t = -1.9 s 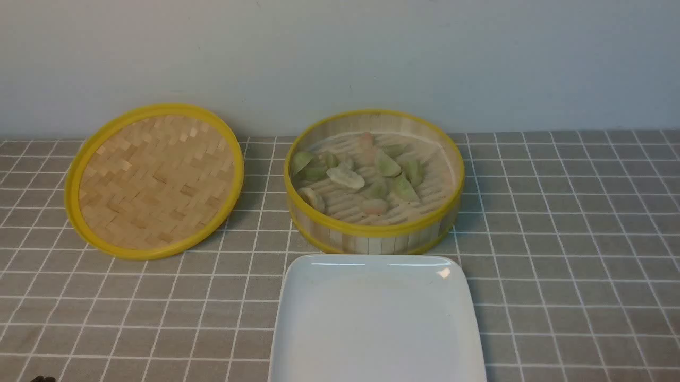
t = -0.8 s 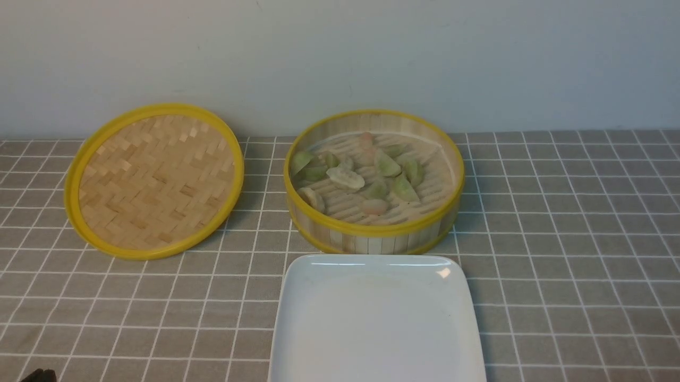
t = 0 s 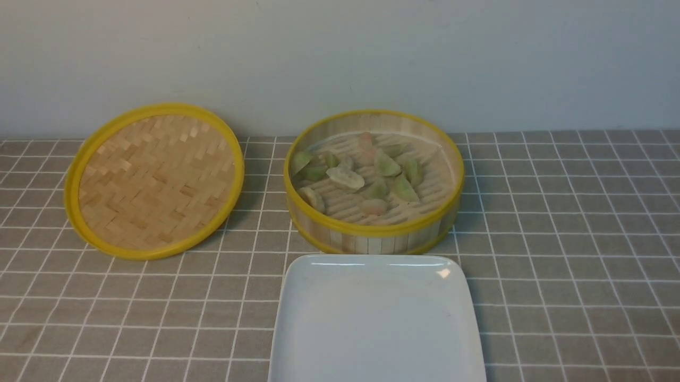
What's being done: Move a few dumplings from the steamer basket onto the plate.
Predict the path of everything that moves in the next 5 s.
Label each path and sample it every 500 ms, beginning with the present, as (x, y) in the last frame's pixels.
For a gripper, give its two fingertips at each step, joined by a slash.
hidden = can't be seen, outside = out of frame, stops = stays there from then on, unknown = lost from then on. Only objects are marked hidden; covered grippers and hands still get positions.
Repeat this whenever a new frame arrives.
robot's left gripper: outside (208, 194)/(208, 194) (294, 164)/(294, 164) (316, 172)/(335, 185) (307, 186)/(332, 207) (315, 197)/(330, 210) (334, 160)/(334, 160) (317, 178)/(330, 186) (304, 194)/(333, 206) (323, 199)/(333, 202) (336, 129)/(336, 129)
robot's right gripper: outside outside outside outside outside outside outside (677, 322)/(678, 322) (675, 332)/(675, 332) stops

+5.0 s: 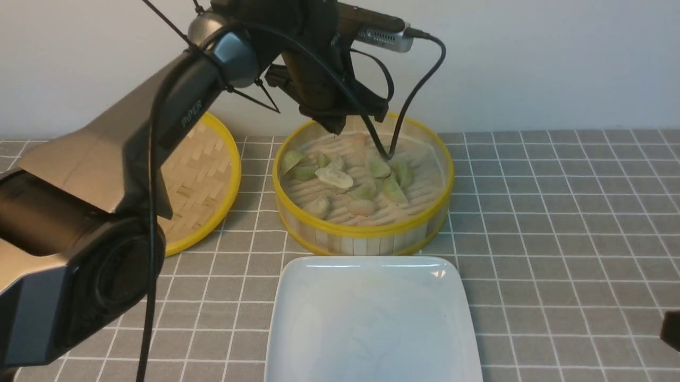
white dumpling: (318, 207) (317, 207) (314, 206) (313, 154) (326, 275) (328, 327) (322, 322) stops
green dumpling: (394, 191) (394, 191) (394, 191) (394, 191) (394, 191) (394, 191) (394, 191) (394, 191) (394, 194) (399, 247) (372, 315)
robot's left gripper: (337, 129)/(337, 129) (309, 182)/(328, 190) (310, 210)/(327, 218) (324, 132)/(339, 137) (331, 297)/(345, 305) (325, 289)/(346, 305) (217, 206)/(217, 206) (105, 281)/(105, 281) outside outside outside
robot's right gripper: (671, 331)/(671, 331) (660, 342)/(661, 342) (659, 342)/(659, 342) (656, 342)/(656, 342) (657, 340)/(657, 340) (648, 218)/(648, 218) (504, 162)/(505, 162) (397, 180)/(415, 174) (392, 197)/(404, 193) (402, 135)/(417, 131) (375, 307)/(400, 297)

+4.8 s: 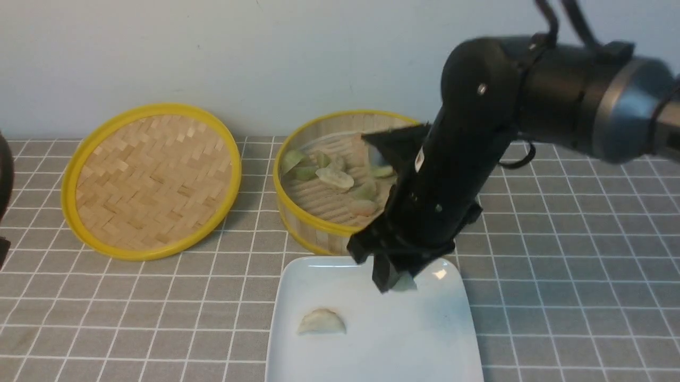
green dumpling: (402, 279) (328, 369) (315, 377) (313, 372) stops
green dumpling: hidden hidden hidden hidden hidden hidden (391, 329) (398, 332) (407, 335) stops
robot's left gripper: outside outside outside outside outside outside outside (3, 249)/(3, 249) (6, 245)/(6, 245) (64, 201)/(64, 201) outside
robot's right gripper: (384, 275)/(399, 269) (383, 263)/(418, 242) (399, 153)/(430, 138) (398, 180)/(417, 169) (419, 137)/(426, 134) (402, 203)/(410, 200) (404, 335)/(419, 327) (415, 271)/(428, 265) outside outside outside

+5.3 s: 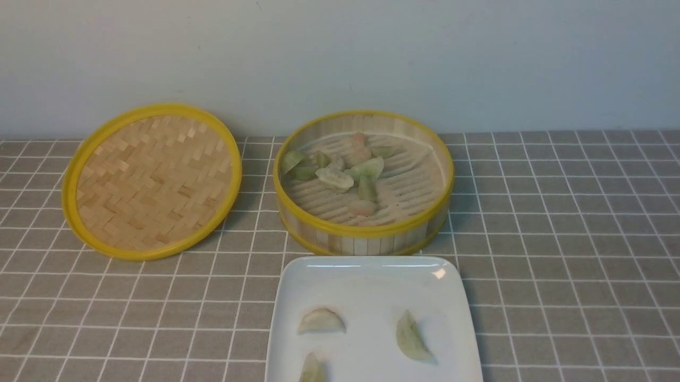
robot's left gripper: outside outside (23, 375)/(23, 375) outside stops

